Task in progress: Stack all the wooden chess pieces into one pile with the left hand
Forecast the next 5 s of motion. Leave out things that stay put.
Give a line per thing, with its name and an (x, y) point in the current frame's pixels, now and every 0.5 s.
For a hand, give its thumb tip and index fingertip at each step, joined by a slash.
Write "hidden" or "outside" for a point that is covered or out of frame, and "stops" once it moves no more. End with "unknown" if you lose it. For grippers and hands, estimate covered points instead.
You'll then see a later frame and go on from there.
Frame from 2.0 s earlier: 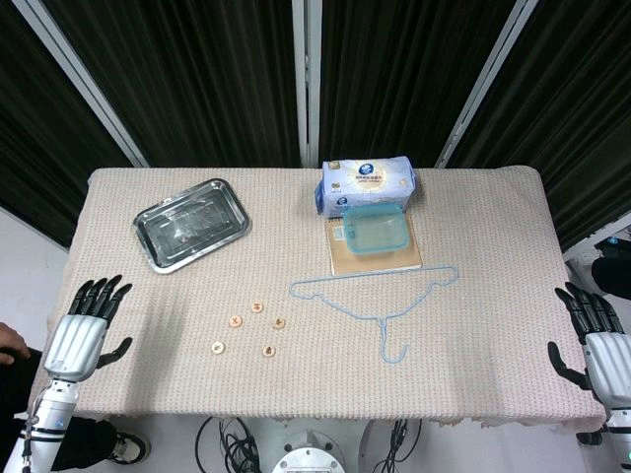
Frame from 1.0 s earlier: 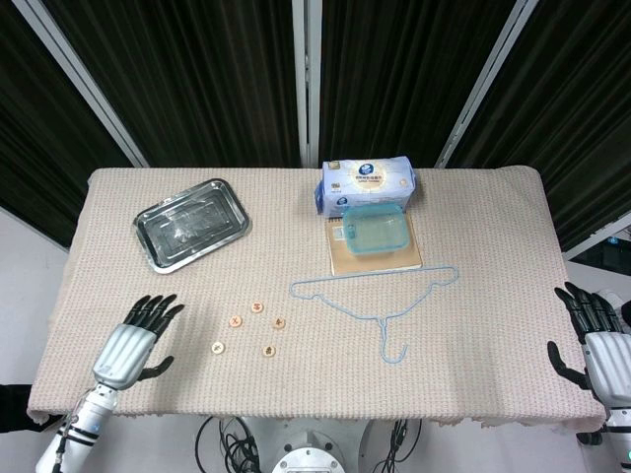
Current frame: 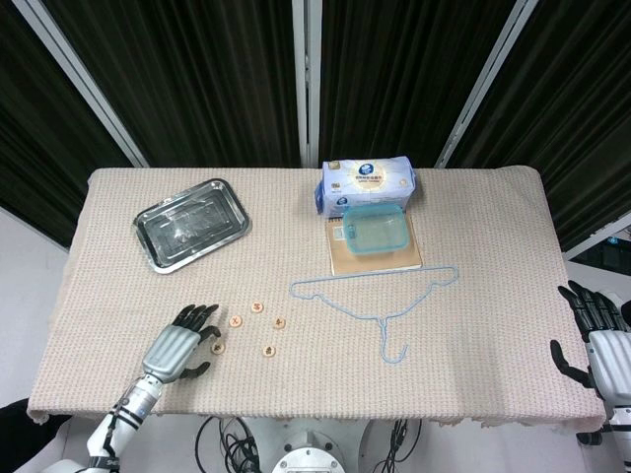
wooden chess piece with black character: (218, 348) (218, 348) (218, 348) (216, 348) (227, 333) (233, 325) stops
left robot hand: (209, 364)/(219, 336) (213, 361)/(220, 339) (217, 359)/(222, 341) (215, 356)/(219, 341) (226, 341)/(231, 326) (232, 333)/(237, 318) (235, 330)/(239, 313) (235, 329)/(242, 308) (236, 331)/(243, 308) (231, 333)/(238, 311) (228, 333)/(233, 314)

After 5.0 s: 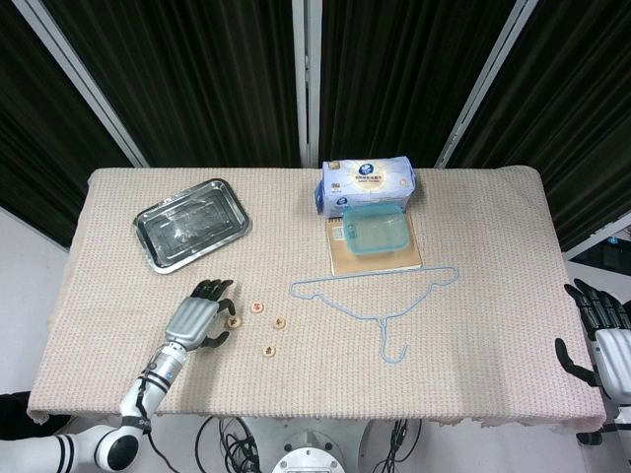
wooden chess piece with red character: (257, 307) (257, 307) (257, 307) (257, 307) (257, 307) (257, 307) (257, 307) (257, 307) (250, 310) (238, 319) (235, 320)
left robot hand: (228, 333)/(233, 314) (229, 328)/(235, 306) (231, 328)/(238, 305) (239, 326)/(247, 301) (251, 322)/(259, 297) (258, 317)/(264, 297) (256, 315)/(260, 300) (256, 314)/(259, 300) (250, 317)/(253, 303) (237, 326)/(240, 312) (233, 328)/(236, 313)

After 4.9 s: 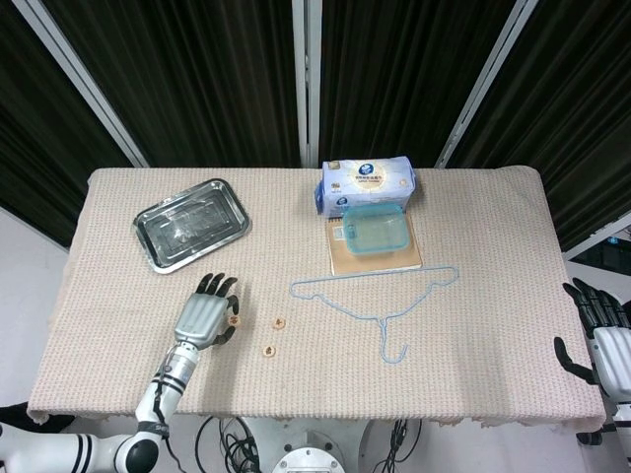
left robot hand: (233, 328)/(236, 313) (235, 328)/(238, 313) (234, 328)/(237, 313) (233, 329)/(239, 308) (230, 331)/(237, 308) (231, 331)/(239, 307) (242, 332)/(251, 305) (264, 332)/(273, 307) (274, 332)/(282, 312) stops

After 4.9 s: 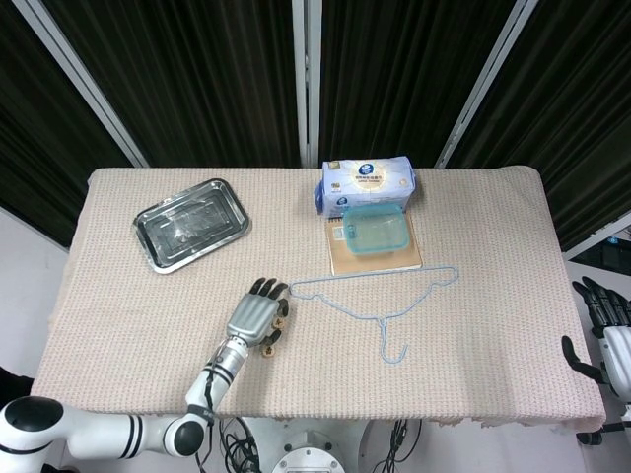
wooden chess piece with black character: (279, 323) (278, 323) (278, 322) (247, 316) (234, 318) (235, 319) (235, 319) (235, 319) (235, 318) hidden (235, 318)
left robot hand: (279, 331)/(285, 316) (277, 330)/(282, 317) (278, 330)/(283, 316) (247, 324)/(250, 309) (234, 326)/(236, 311) (235, 327)/(237, 312) (236, 327)/(238, 312) (236, 327)/(239, 310) (243, 336)/(249, 314) (257, 355)/(266, 334) (263, 360)/(271, 343)

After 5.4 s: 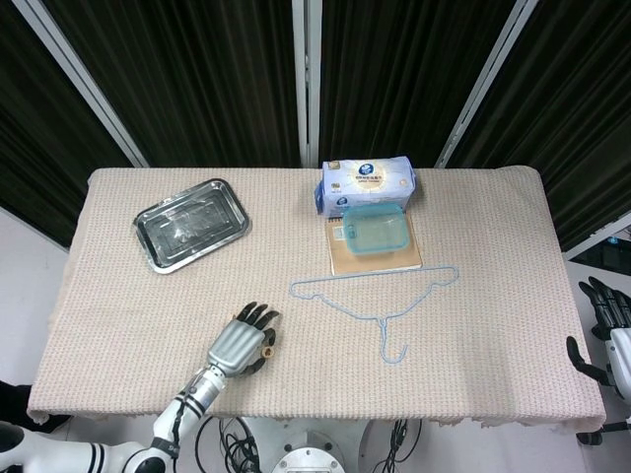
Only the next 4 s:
wooden chess piece with black character: (267, 352) (267, 354) (256, 337) (242, 320) (237, 316) stops
left robot hand: (264, 360)/(270, 345) (265, 361)/(270, 347) (253, 345)/(258, 330) (240, 327)/(244, 313) (235, 324)/(239, 310) (234, 325)/(238, 310) (231, 324)/(238, 303) (181, 323)/(186, 286) (132, 321)/(135, 271)
right robot hand: (570, 337)/(580, 283) (570, 337)/(580, 283) (569, 337)/(578, 283) (567, 337)/(575, 283) (567, 337)/(575, 283) (565, 338)/(574, 284) (564, 338)/(573, 284) (560, 338)/(567, 285) (555, 338)/(561, 286)

